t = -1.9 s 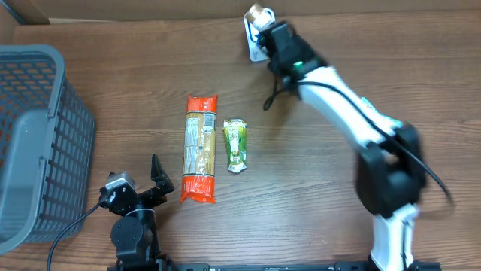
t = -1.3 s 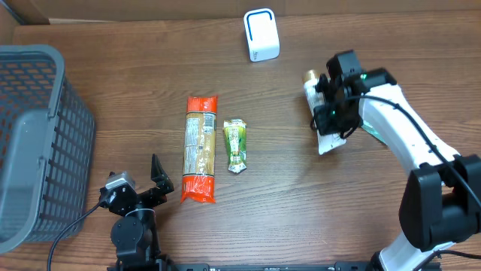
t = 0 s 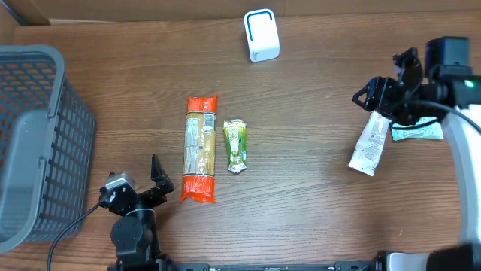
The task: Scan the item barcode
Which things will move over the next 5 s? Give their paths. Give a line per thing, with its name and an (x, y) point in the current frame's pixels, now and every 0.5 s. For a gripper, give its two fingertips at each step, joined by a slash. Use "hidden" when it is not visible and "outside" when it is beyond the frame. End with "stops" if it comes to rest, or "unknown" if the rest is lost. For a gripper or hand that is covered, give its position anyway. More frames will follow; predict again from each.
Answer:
small green packet: (235, 145) (235, 145) (235, 145) (235, 145) (235, 145) (235, 144) (245, 142) (276, 132) (272, 138) stops
right gripper: (354, 99)/(361, 93) (352, 99)/(359, 93) (313, 114)/(319, 106) (274, 130)/(279, 119) (241, 144)/(246, 131) (235, 149)/(244, 141) (239, 152)/(252, 147) (250, 124)/(265, 119) (237, 125)/(260, 137) (243, 129)/(250, 120) (265, 122)/(267, 105)

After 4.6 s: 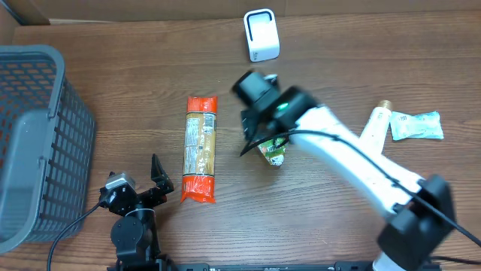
small green packet: (270, 140) (270, 140) (270, 140) (270, 140) (269, 140) (269, 140) (268, 141) (267, 141) (269, 139) (276, 134) (283, 129)
right gripper: (245, 129)/(248, 114) (270, 121)/(272, 102) (293, 112)/(295, 92) (284, 128)/(287, 107) (274, 144)/(280, 123) (267, 157)/(274, 136) (266, 158)/(274, 138) (266, 158)/(274, 140) (270, 156)/(274, 136) (280, 148)/(274, 125) (291, 140)/(274, 114)

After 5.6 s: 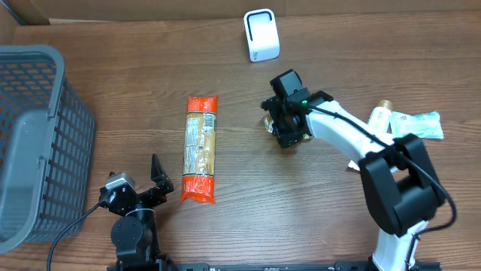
small green packet: (288, 127) (282, 130) (272, 132) (275, 133) (278, 134) (280, 137) (275, 142) (272, 145) (274, 146) (276, 145) (277, 149)
right gripper: (283, 141)/(271, 113) (278, 139)/(274, 125) (275, 147)/(283, 136) (276, 149)/(285, 139) (276, 151)/(286, 142) (274, 135)/(285, 131) (260, 133)/(273, 142) (253, 152)/(268, 157) (261, 158)/(275, 152) (273, 154)/(284, 142) (271, 150)/(283, 147)

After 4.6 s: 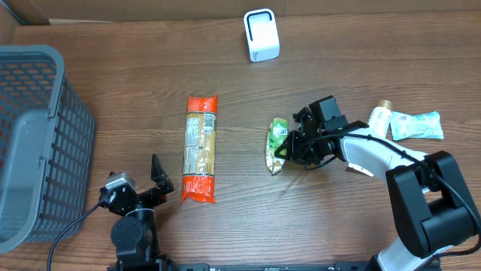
small green packet: (277, 145) (277, 150) (278, 155) (279, 158) (278, 160) (273, 152) (263, 116) (279, 87) (277, 37) (276, 10) (281, 14)
right gripper: (276, 154)/(286, 140) (270, 150)/(283, 148) (264, 145)/(280, 157) (264, 153)/(281, 165) (272, 174)/(288, 170) (270, 166)/(282, 162) (264, 132)/(271, 126) (277, 106)/(284, 102) (273, 47)/(282, 44) (272, 14)/(283, 12) (277, 17)/(289, 18)

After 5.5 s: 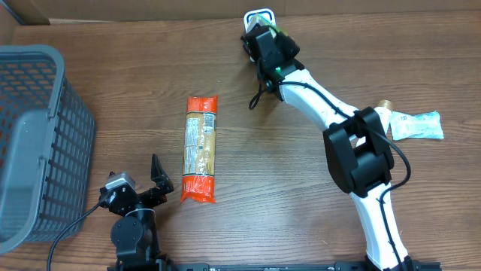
small green packet: (273, 32) (305, 72) (338, 111) (356, 133) stops
spaghetti pack with orange ends: (200, 149) (200, 149) (200, 149) (200, 149) (200, 149) (200, 149) (199, 149) (204, 151) (244, 151) (253, 138) (252, 140)
right gripper: (271, 35)/(283, 34) (302, 78)/(313, 75) (333, 120)/(344, 116) (337, 129)/(347, 119) (293, 113)/(301, 94) (211, 147)/(216, 132) (205, 163)/(208, 144) (210, 165)/(213, 148) (250, 162)/(259, 149) (269, 150)/(280, 139) (270, 153)/(280, 142)

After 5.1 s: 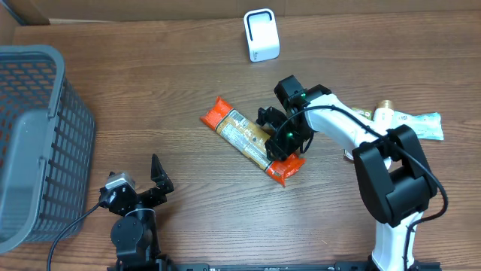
spaghetti pack with orange ends: (252, 141) (254, 136) (262, 131) (280, 125) (272, 132) (254, 146) (247, 155) (242, 159) (238, 154) (241, 134) (274, 83)
right gripper: (270, 154)/(280, 142) (270, 150)/(280, 139) (274, 147)/(283, 136) (281, 145)/(293, 136) (259, 148)/(279, 151) (233, 159)/(260, 170) (241, 174)/(260, 170) (248, 183)/(262, 169) (253, 179)/(265, 167) (257, 165)/(267, 153) (280, 135)/(289, 129)

